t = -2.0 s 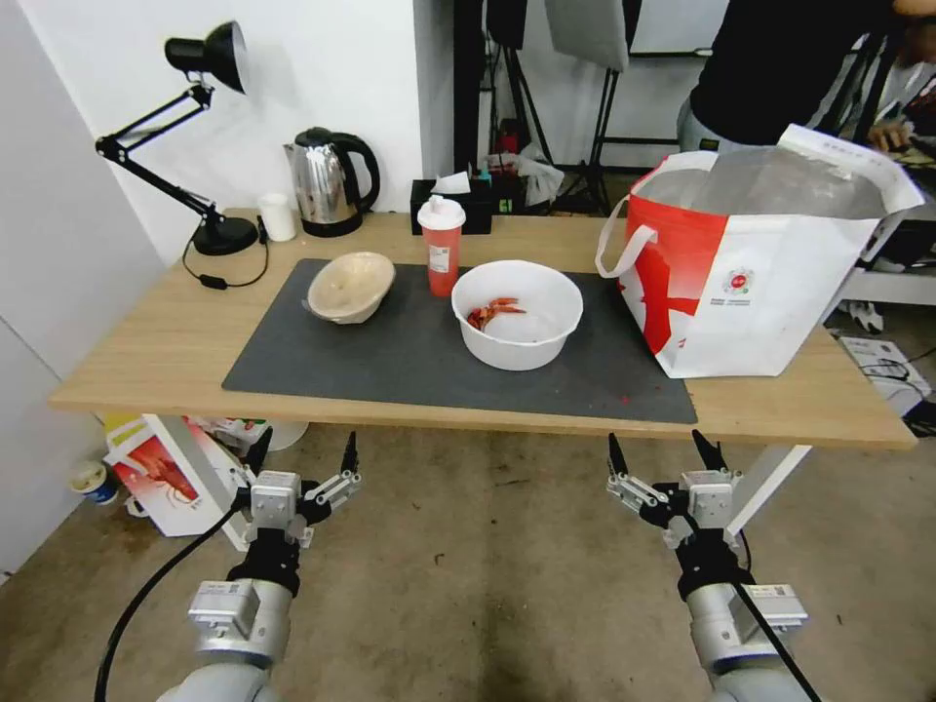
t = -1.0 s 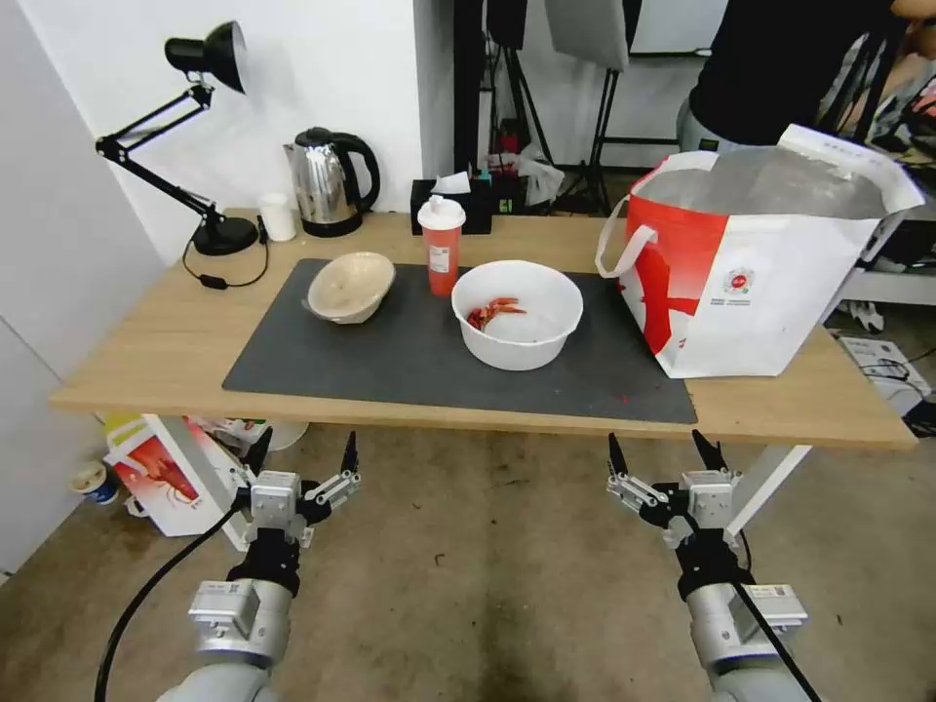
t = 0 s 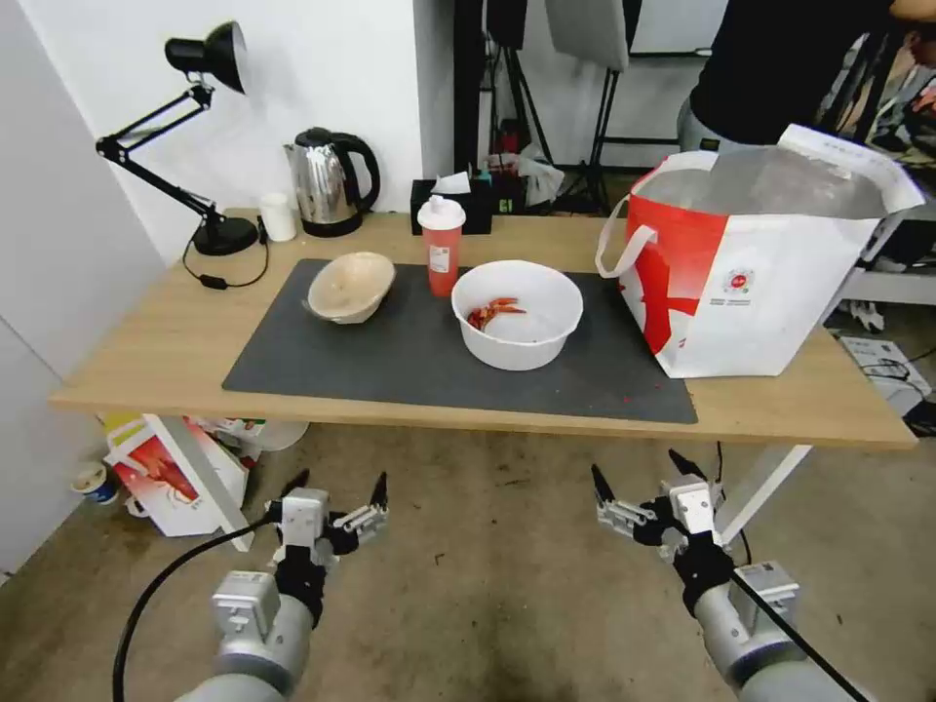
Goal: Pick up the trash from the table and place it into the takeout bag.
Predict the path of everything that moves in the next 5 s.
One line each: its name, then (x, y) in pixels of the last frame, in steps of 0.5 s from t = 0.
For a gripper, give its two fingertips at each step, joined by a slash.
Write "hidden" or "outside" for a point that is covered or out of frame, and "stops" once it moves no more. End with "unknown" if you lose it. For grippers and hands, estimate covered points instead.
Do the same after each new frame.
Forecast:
robot's left gripper: (310, 472)/(383, 475) (311, 481)/(383, 483) (293, 461)/(371, 461) (277, 443)/(358, 438) (280, 441)/(358, 434) (277, 437)/(355, 429) (272, 424)/(355, 424) (269, 422)/(352, 427) (270, 422)/(354, 428) (266, 421)/(350, 427) (262, 422)/(347, 426)
robot's right gripper: (668, 451)/(594, 465) (664, 477)/(592, 494) (668, 451)/(590, 465) (676, 440)/(596, 448) (680, 433)/(600, 438) (680, 426)/(601, 431) (679, 424)/(600, 430) (677, 421)/(598, 428) (675, 415)/(595, 424) (645, 344)/(567, 374) (681, 246)/(601, 279)

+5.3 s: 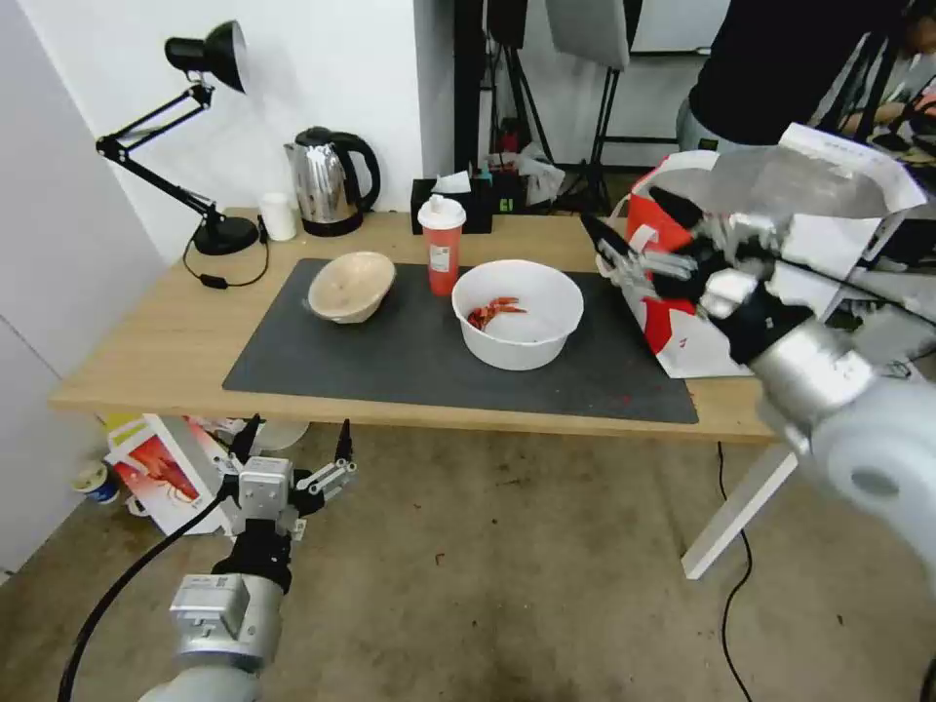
robot's left gripper: (261, 419)/(346, 423) (266, 424)/(350, 426) (267, 427)/(351, 430) (275, 428)/(357, 431) (276, 430)/(358, 432) stops
robot's right gripper: (648, 189)/(583, 215) (542, 218)/(491, 242) (498, 268)/(450, 301) (506, 287)/(461, 323) (501, 292)/(455, 325) (500, 297)/(455, 330) (516, 301)/(472, 335) (533, 307)/(489, 340) (536, 314)/(492, 346) (533, 314)/(489, 344) (531, 320)/(489, 349)

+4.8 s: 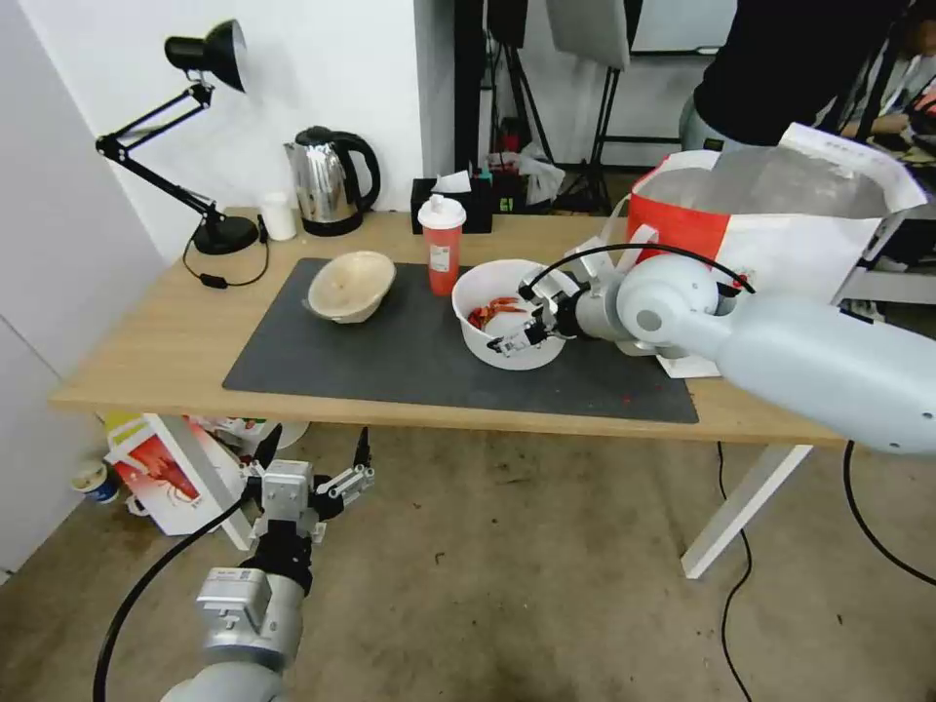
white plastic bowl: (516, 313) (516, 313) (523, 313) (530, 314) (537, 314) (515, 293) (500, 231) (519, 137) (594, 80) (690, 76) (740, 103)
red crayfish shells: (493, 311) (493, 311) (501, 313) (509, 314) (516, 316) (519, 300) (503, 259) hidden hidden hidden hidden
robot's left gripper: (283, 429)/(364, 432) (282, 427)/(364, 430) (281, 426)/(363, 429) (279, 425)/(362, 429) (276, 423)/(359, 426) (271, 420)/(355, 422) stops
robot's right gripper: (531, 315)/(488, 345) (531, 323)/(491, 349) (516, 334)/(499, 344) (502, 337)/(501, 337) (492, 331)/(492, 331) (462, 298)/(462, 298) (437, 217)/(437, 217) (458, 112)/(457, 112) (545, 37)/(545, 37) (644, 31)/(644, 31) (703, 67)/(702, 67)

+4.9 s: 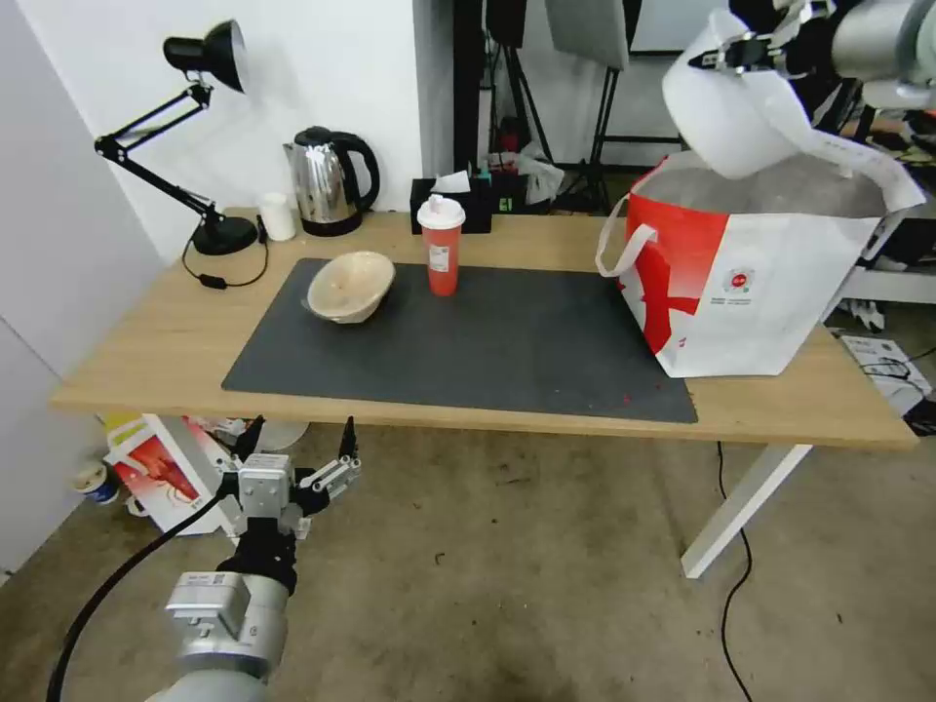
white plastic bowl: (736, 98) (749, 127) (743, 155) (737, 165) hidden hidden hidden hidden hidden hidden hidden
robot's right gripper: (694, 59)/(694, 59) (708, 92)/(708, 92) (705, 116)/(705, 116) (692, 146)/(692, 146) (690, 174)/(689, 174) (689, 161)/(672, 160) (716, 151)/(665, 151) (750, 75)/(683, 77) (763, 55)/(681, 66) (806, 264)/(701, 264) (738, 378)/(644, 374)

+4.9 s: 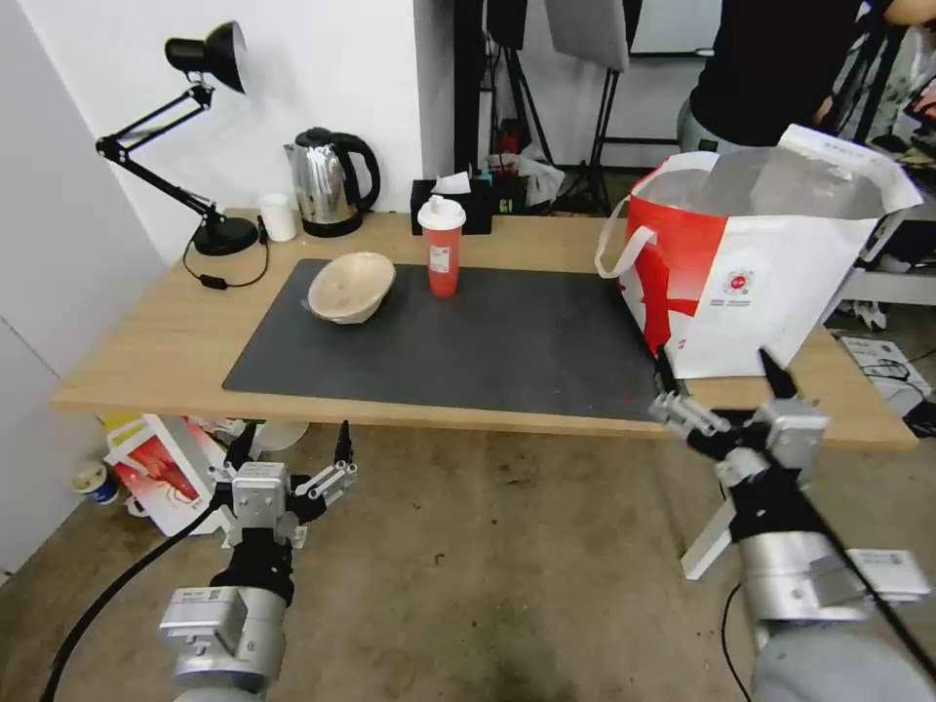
robot's right gripper: (752, 358)/(655, 355) (718, 430)/(629, 425) (714, 462)/(627, 453) (718, 450)/(631, 440) (720, 447)/(633, 436) (726, 440)/(638, 429) (728, 440)/(640, 429) (653, 388)/(578, 390) (557, 347)/(494, 368) (551, 304)/(497, 316) (515, 253)/(462, 259)

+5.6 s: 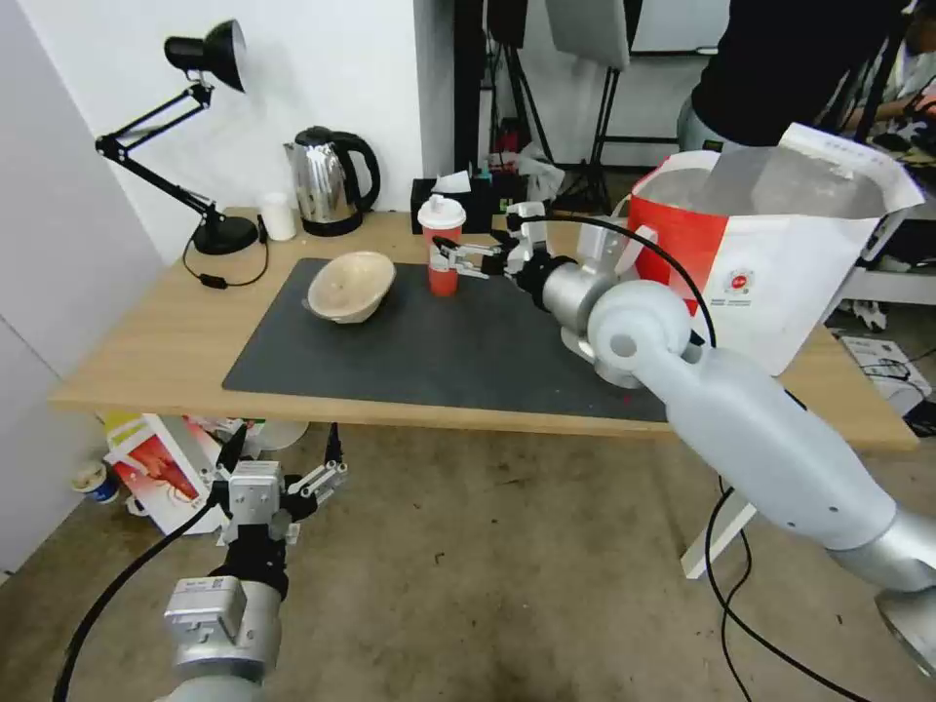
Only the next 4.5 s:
red cup with white lid: (442, 244) (442, 244) (442, 244) (442, 244) (442, 244) (443, 244) (445, 243) (453, 226) (492, 148) (535, 67)
robot's left gripper: (247, 430)/(334, 427) (247, 430)/(333, 427) (249, 432)/(335, 428) (257, 432)/(342, 430) (261, 433)/(344, 431) (265, 430)/(347, 428) (266, 428)/(348, 427) (266, 428)/(349, 427) (262, 423)/(346, 422) (255, 421)/(342, 419)
robot's right gripper: (490, 232)/(435, 238) (483, 228)/(428, 237) (476, 222)/(421, 232) (484, 219)/(432, 228) (469, 224)/(420, 232) (457, 228)/(409, 236) (461, 235)/(416, 242) (462, 232)/(438, 235) (482, 141)/(474, 142) (606, 63)/(601, 63)

